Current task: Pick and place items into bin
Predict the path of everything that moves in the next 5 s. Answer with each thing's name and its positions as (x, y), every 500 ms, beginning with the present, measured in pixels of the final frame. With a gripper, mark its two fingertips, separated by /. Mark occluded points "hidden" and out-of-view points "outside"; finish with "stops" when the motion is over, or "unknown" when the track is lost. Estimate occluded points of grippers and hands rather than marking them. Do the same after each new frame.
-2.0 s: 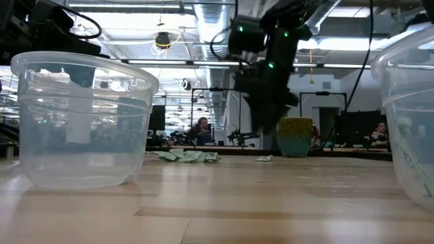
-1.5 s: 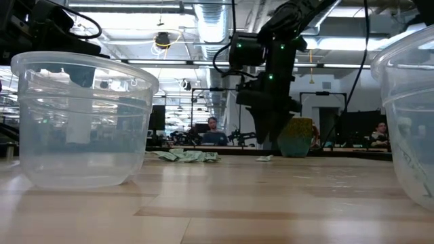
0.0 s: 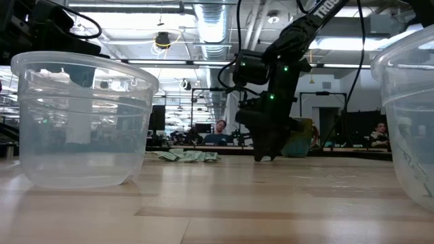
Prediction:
pale green paper packet: (264, 159) (262, 158) (288, 98) (314, 38) (330, 2) hidden hidden hidden hidden (411, 152) (411, 152)
robot's right gripper: (260, 171)/(272, 170) (255, 160)/(259, 160) (257, 137)/(258, 137) (276, 68)/(277, 68) outside outside outside outside outside (213, 71)/(222, 78) (202, 85)/(211, 92)

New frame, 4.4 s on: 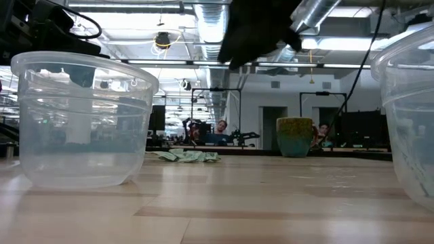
pale green paper packet: (210, 157) (210, 157) (210, 157) (210, 157) (211, 158) (247, 156) (277, 112) (344, 35) hidden hidden (415, 160)
robot's right gripper: (221, 58)/(230, 64) (201, 84)/(210, 91) (199, 102)/(208, 108) (202, 156)/(213, 159) (211, 164)/(214, 164) (248, 162)/(248, 162) (284, 116)/(284, 116) (324, 23)/(324, 23) outside outside outside

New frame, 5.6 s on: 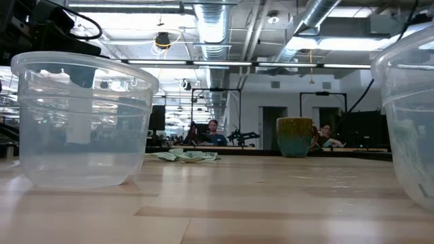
robot's left gripper: (108, 59)/(100, 53) (108, 59)/(100, 53) (108, 60)/(100, 53) (108, 59)/(100, 53) (108, 60)/(100, 53) (108, 60)/(100, 53) (108, 60)/(100, 53) (109, 59)/(101, 53) (118, 55)/(116, 44) (119, 15)/(116, 2) (165, 63)/(167, 56)
robot's right gripper: outside outside outside (300, 30)/(297, 37) (315, 42)/(313, 51) (326, 51)/(323, 61) (331, 83)/(330, 91) (333, 88)/(332, 95) stops

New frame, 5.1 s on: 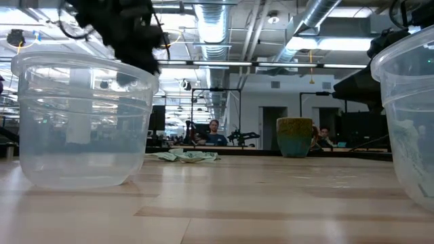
pale green paper packet: (161, 156) (161, 156) (161, 156) (161, 156) (161, 156) (161, 156) (159, 157) (152, 138) (143, 65) (124, 14) (122, 46)
robot's left gripper: (159, 81)/(161, 73) (149, 109)/(147, 101) (152, 119)/(149, 116) (148, 139)/(143, 137) (158, 144)/(153, 144) (156, 152)/(150, 153) (150, 164)/(143, 165) (146, 148)/(146, 148) (154, 61)/(154, 61) outside (103, 57)/(102, 56)

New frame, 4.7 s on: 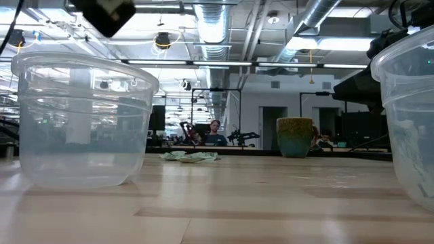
pale green paper packet: (112, 4) (128, 74) (102, 166) stops
pale green paper packet: (173, 155) (173, 155) (173, 155) (173, 155) (173, 155) (173, 155) (173, 155) (172, 152) (171, 149) (170, 109) (140, 39)
robot's left gripper: outside (108, 50)/(103, 41) (125, 45)/(117, 25) (169, 63)/(166, 63) (175, 115)/(168, 114) (179, 131)/(173, 130) (175, 147)/(168, 148) (172, 156)/(165, 158) (173, 154)/(173, 154) (177, 114)/(177, 114) outside

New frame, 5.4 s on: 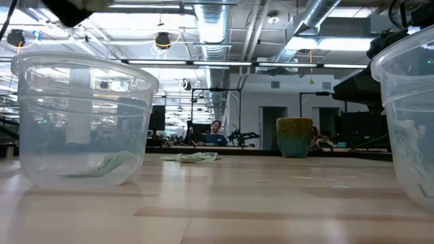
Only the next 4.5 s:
pale green paper packet: (92, 3) (117, 139) (85, 168) stops
pale green paper packet: (174, 158) (174, 158) (174, 158) (174, 158) (174, 158) (174, 158) (169, 135) (164, 112) (153, 78) (127, 15)
robot's left gripper: outside (101, 30)/(95, 21) (135, 59)/(130, 51) (166, 88)/(161, 89) (171, 117)/(165, 118) (173, 143)/(166, 145) (169, 162)/(162, 164) (156, 150)/(156, 150) (160, 68)/(160, 68) (113, 7)/(113, 6)

